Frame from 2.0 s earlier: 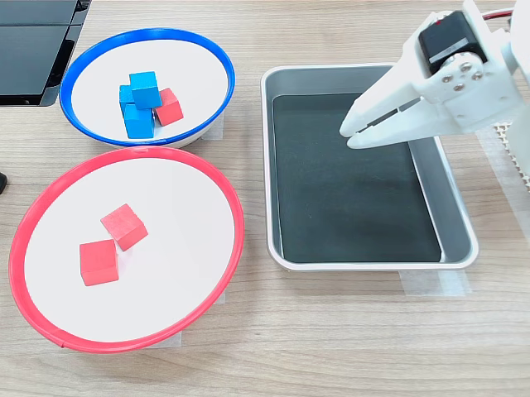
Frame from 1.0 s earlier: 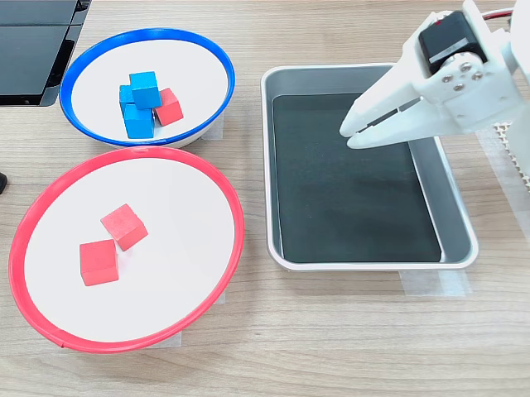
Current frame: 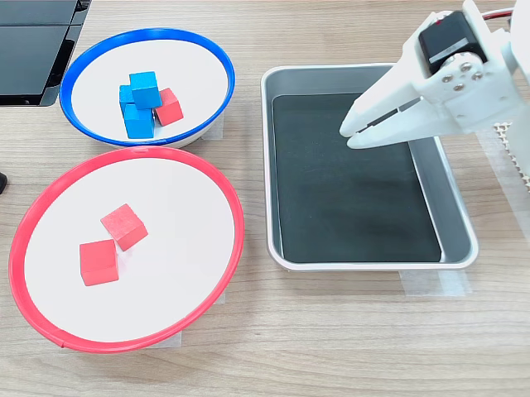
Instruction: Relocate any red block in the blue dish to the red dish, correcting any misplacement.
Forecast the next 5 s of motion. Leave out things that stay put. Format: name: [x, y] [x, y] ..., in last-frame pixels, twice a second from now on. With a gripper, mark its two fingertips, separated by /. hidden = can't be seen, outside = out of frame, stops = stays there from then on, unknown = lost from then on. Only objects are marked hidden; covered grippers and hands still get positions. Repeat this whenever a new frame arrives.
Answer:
gripper: [353, 139]/[352, 139] [353, 139]/[352, 139] [344, 91]/[344, 90] [274, 8]/[274, 8] [264, 49]/[255, 36] [229, 60]/[222, 41] [199, 89]/[191, 67] [205, 110]/[199, 91] [192, 120]/[185, 101] [184, 127]/[177, 109] [182, 125]/[176, 109]

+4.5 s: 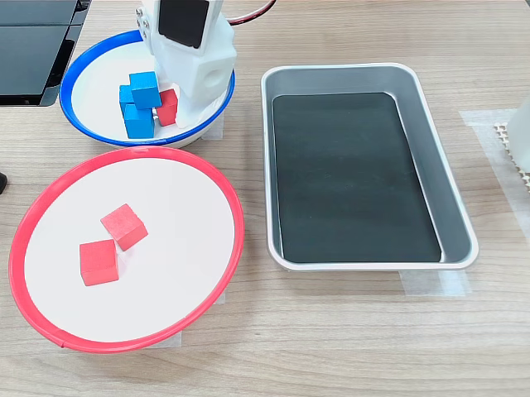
red block: [168, 108] [167, 105] [166, 102] [165, 98] [166, 95] [177, 92] [187, 88] [161, 62] [131, 57] [124, 116] [134, 188]
blue block: [145, 90] [144, 89] [144, 88] [143, 87] [145, 88] [157, 104] [169, 119] stops
gripper: [184, 127]/[177, 109] [182, 125]/[176, 109] [178, 116]/[174, 103] [172, 114]/[167, 98] [173, 115]/[169, 102] [177, 113]/[175, 107] [200, 107]/[198, 102] [172, 80]/[170, 75] [135, 67]/[134, 66] [126, 135]/[124, 134] [147, 213]/[145, 212]

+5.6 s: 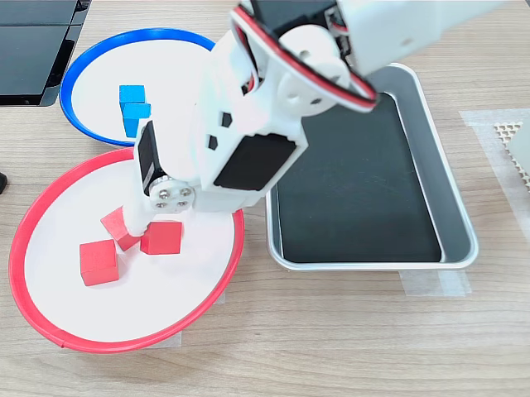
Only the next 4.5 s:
red block: [161, 237] [152, 250] [145, 261] stops
gripper: [179, 242]/[178, 241] [170, 252]/[168, 252] [163, 260]/[142, 258] [160, 251]/[132, 248] [150, 142]/[147, 141] [281, 80]/[281, 80] [348, 109]/[348, 109] [365, 133]/[364, 133] [367, 143]/[367, 143] [368, 146]/[368, 146]

